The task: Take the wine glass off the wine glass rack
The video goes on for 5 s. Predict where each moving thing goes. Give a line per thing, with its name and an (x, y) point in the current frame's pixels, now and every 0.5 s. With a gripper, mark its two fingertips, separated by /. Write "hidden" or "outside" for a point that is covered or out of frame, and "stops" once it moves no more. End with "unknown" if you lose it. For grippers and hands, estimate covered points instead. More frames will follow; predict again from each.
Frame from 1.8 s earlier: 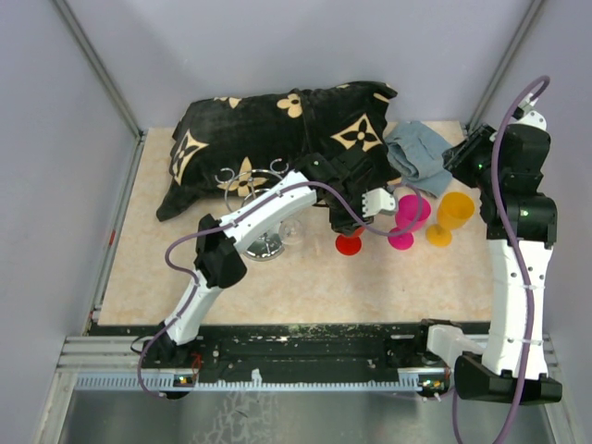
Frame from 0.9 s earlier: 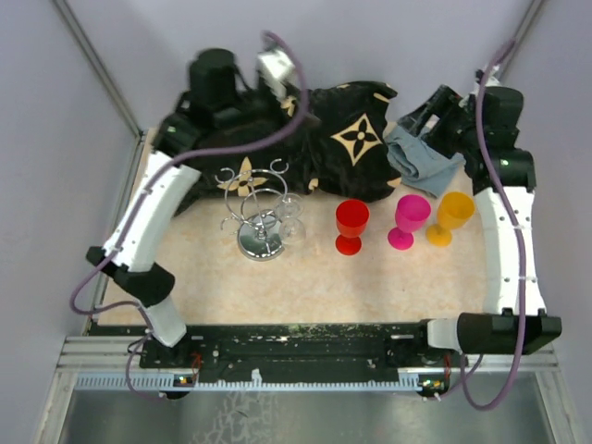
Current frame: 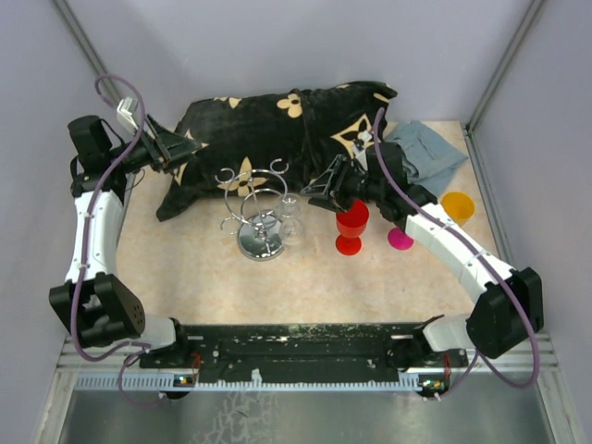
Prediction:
robot's left gripper: (195, 155)/(200, 144) (197, 158)/(202, 148) (200, 160)/(205, 149) (203, 158)/(207, 147) (205, 157)/(208, 147) (206, 158)/(210, 147) (209, 159)/(212, 149) (209, 159)/(212, 149) (212, 159)/(215, 148) stops
robot's right gripper: (302, 192)/(309, 200) (300, 191)/(305, 197) (299, 194)/(304, 199) (298, 196)/(302, 201) (299, 200)/(299, 200) (298, 199)/(298, 199) (295, 197)/(298, 201) (292, 203)/(294, 205) (291, 202)/(295, 206) (291, 200)/(295, 204) (290, 195)/(292, 198)

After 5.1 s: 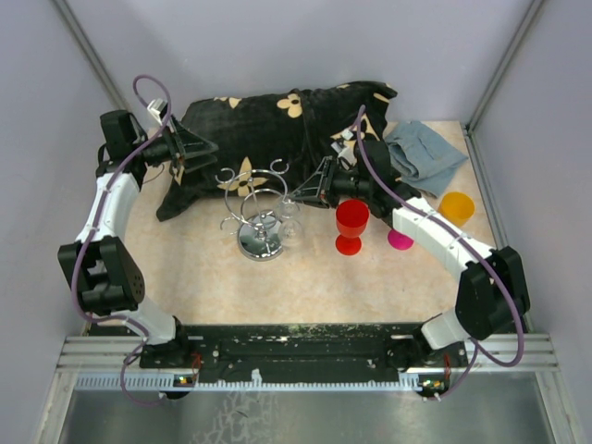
clear wine glass: (289, 224) (294, 223) (295, 219) (298, 219) (304, 224) (312, 227) (314, 193) (292, 143) (291, 109) (286, 103) (280, 100)
robot's left gripper: (216, 158)/(218, 147) (218, 157)/(219, 147) (218, 157)/(219, 147) (220, 158)/(221, 147) (220, 157)/(221, 146) (218, 145)/(218, 135) (224, 128)/(223, 120) (236, 118)/(232, 110) (250, 116)/(243, 109) (257, 110)/(249, 102) (258, 105)/(249, 98)
robot's right gripper: (290, 196)/(292, 198) (290, 197)/(290, 198) (293, 193)/(293, 193) (298, 192)/(298, 193) (303, 197)/(303, 197) (313, 200)/(314, 201) (323, 163)/(323, 163) (312, 109)/(312, 110) (323, 81)/(322, 81) (317, 77)/(316, 77) (315, 76)/(315, 77)

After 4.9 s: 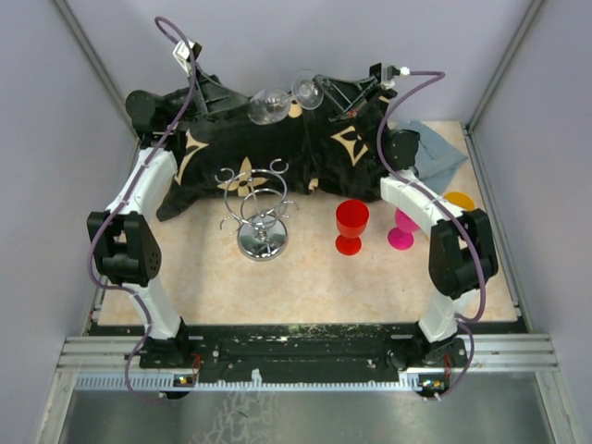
clear wine glass: (280, 101) (280, 99) (276, 98) (272, 97) (268, 97) (269, 94) (280, 99) (313, 130) (325, 170) (316, 187) (310, 195)
robot's left gripper: (258, 106)/(249, 98) (262, 106)/(251, 100) (255, 104)/(249, 101) (251, 100)/(250, 100) (248, 100)/(247, 100) (248, 97)/(248, 98) (262, 104)/(262, 105) (301, 139)/(302, 141) (328, 188)/(329, 190) (309, 205)/(309, 207) (303, 215)/(303, 218)
robot's right gripper: (314, 77)/(314, 77) (319, 76)/(318, 76) (325, 81)/(324, 81) (322, 83)/(321, 83) (318, 86)/(308, 90) (333, 107)/(323, 114) (347, 108)/(354, 116) (380, 139)/(399, 149) (405, 156)/(429, 167) (410, 161)/(435, 172) (406, 162)/(431, 173)

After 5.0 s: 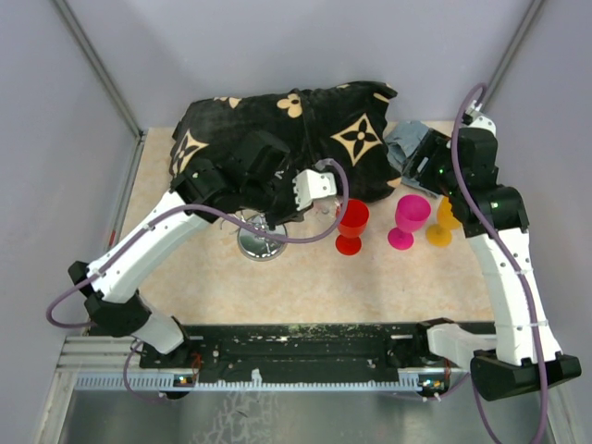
clear wine glass: (310, 195) (319, 203) (321, 208) (326, 207) (329, 213) (330, 222) (331, 229) (330, 233) stops
red plastic goblet: (351, 226) (351, 226) (360, 215) stops
robot's left gripper: (303, 216)/(303, 219) (310, 221)/(310, 223) (309, 225)/(309, 227) (314, 219)/(314, 221) (319, 226)/(319, 228) (322, 237)/(321, 239) (323, 242)/(323, 244) (322, 246)/(321, 248) (321, 246)/(320, 249) (331, 223)/(325, 247) (325, 150)/(331, 186)

